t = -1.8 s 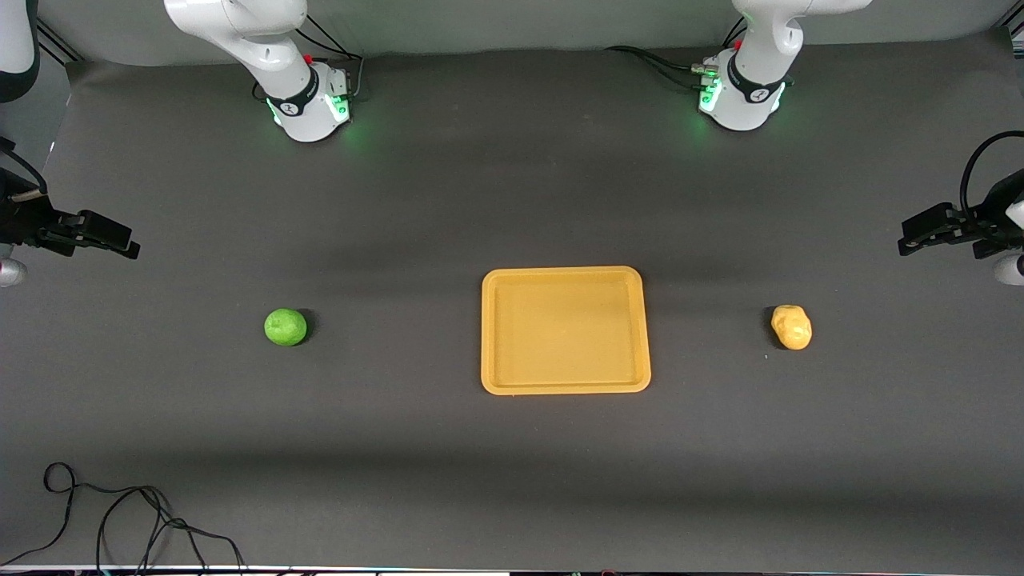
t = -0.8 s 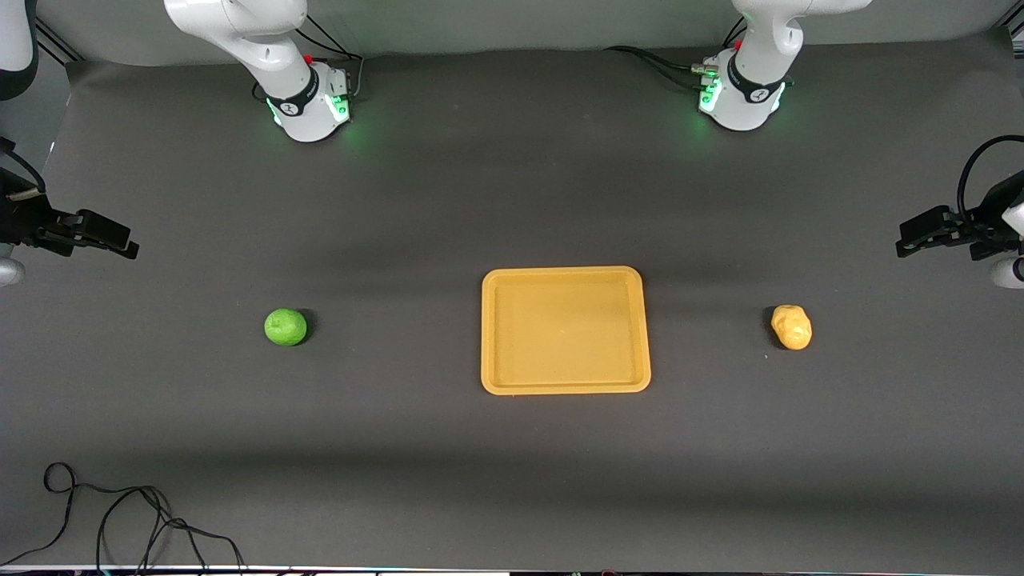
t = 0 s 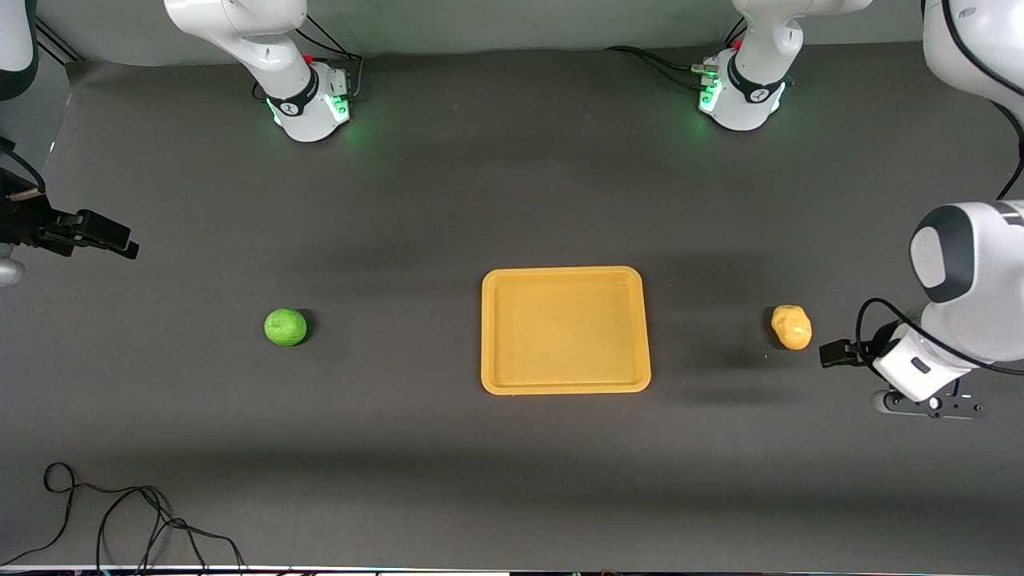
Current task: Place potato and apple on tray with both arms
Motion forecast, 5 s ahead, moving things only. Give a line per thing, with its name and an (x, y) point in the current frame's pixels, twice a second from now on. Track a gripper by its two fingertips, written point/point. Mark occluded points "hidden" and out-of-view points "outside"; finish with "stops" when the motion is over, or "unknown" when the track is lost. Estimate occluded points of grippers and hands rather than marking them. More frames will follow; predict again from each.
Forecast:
yellow potato: (790, 326) (790, 326) (790, 326) (790, 326) (790, 326) (790, 326) (790, 328) (761, 329) (681, 316) (621, 310) (604, 320)
robot's left gripper: (826, 362)/(880, 365) (815, 374)/(867, 376) (796, 371)/(844, 373) (782, 358)/(827, 360) (783, 341)/(827, 345) (776, 332)/(819, 335) (775, 330)/(808, 333) (744, 333)/(775, 334) (656, 320)/(687, 317) (610, 315)/(640, 308) (592, 327)/(621, 319)

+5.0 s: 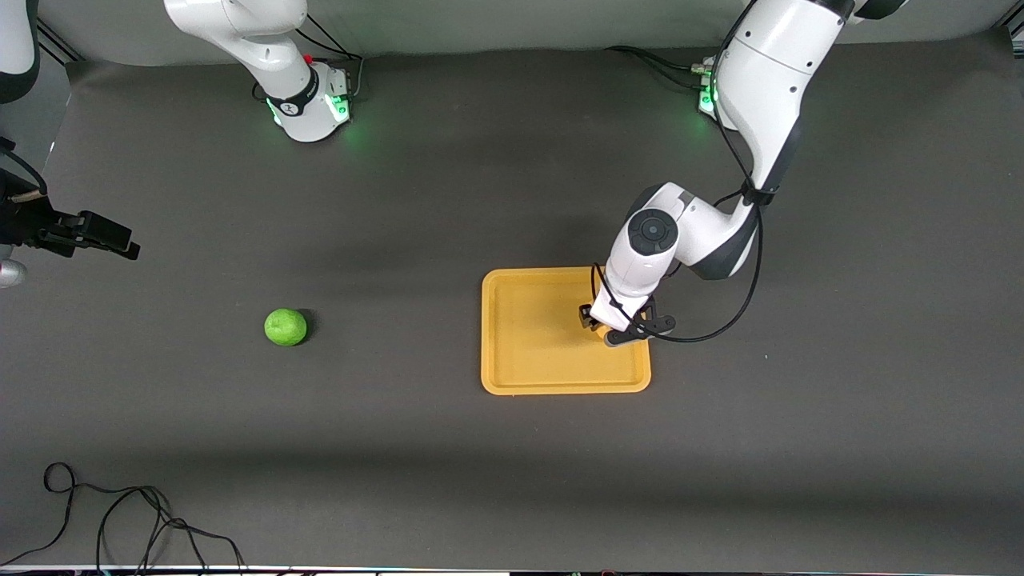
green apple: (285, 326) (285, 326) (285, 326) (285, 326) (285, 326) (284, 326) (282, 326) (206, 292) (342, 285) (510, 275) (552, 301)
robot's left gripper: (592, 327)/(621, 319) (590, 330)/(625, 320) (599, 337)/(641, 325) (735, 307)/(792, 306) (899, 257)/(966, 263) (916, 239)/(983, 245) (920, 237)/(986, 243) (922, 237)/(989, 242) (923, 237)/(990, 242) (929, 239)/(998, 239) (935, 242)/(1006, 236)
robot's right gripper: (76, 250)/(134, 253) (76, 251)/(134, 253) (84, 254)/(142, 256) (171, 286)/(222, 285) (235, 322)/(278, 320) (261, 334)/(301, 332) (266, 330)/(298, 328) (193, 303)/(234, 298) (291, 296)/(337, 293) (517, 270)/(560, 272) (529, 311)/(565, 314)

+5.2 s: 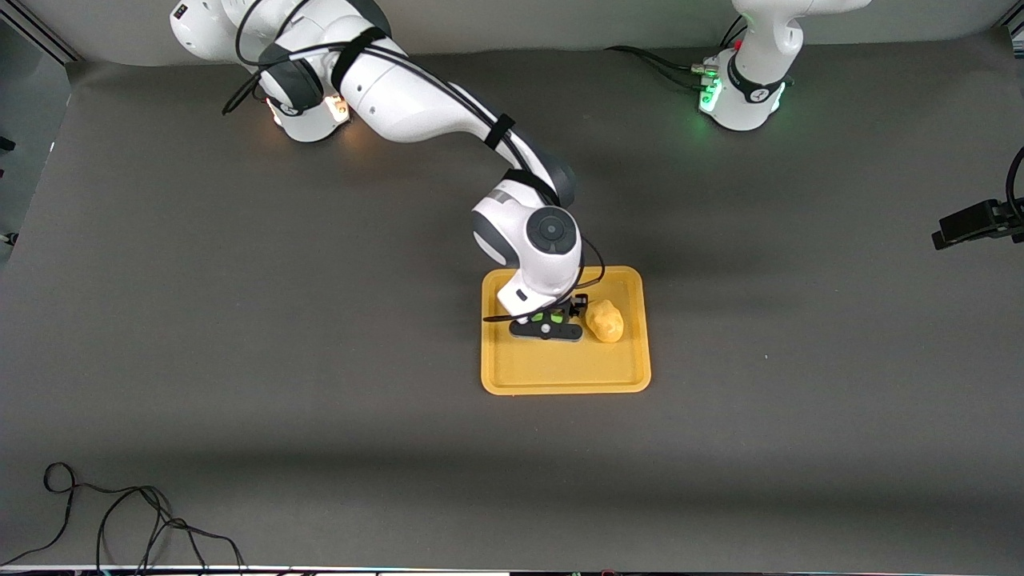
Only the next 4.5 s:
robot's left gripper: (938, 242)/(1010, 235) (929, 245)/(999, 235) (926, 248)/(996, 238) (926, 248)/(996, 238) (925, 248)/(996, 238) (924, 248)/(994, 239) (919, 250)/(988, 241) (912, 250)/(982, 242) stops
robot's right gripper: (529, 315)/(564, 318) (528, 322)/(562, 325) (524, 326)/(558, 328) (517, 323)/(563, 326) (398, 295)/(459, 295) (219, 270)/(283, 265) (95, 247)/(156, 246) (75, 245)/(135, 247) stops

